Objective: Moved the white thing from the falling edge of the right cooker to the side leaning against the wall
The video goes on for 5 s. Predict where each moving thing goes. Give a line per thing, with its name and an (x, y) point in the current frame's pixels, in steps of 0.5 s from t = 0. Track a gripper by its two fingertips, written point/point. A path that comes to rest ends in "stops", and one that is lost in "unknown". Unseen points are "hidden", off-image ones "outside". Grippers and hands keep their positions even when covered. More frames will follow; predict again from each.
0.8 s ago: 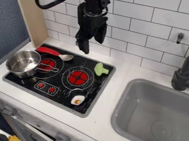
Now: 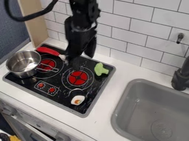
black and white toy sushi roll: (77, 97) (77, 97) (77, 97) (76, 97) (76, 92) (78, 80) (85, 58) (89, 54) (89, 56) (89, 57) (88, 58)
black robot gripper: (76, 69)/(91, 57) (75, 89)/(90, 76) (75, 109)/(89, 95) (72, 107)/(84, 96) (73, 101)/(83, 91) (75, 88)/(85, 79) (82, 66)/(91, 59) (86, 62)/(96, 57) (85, 61)/(97, 55) (84, 58)/(98, 52) (82, 56)/(98, 49)

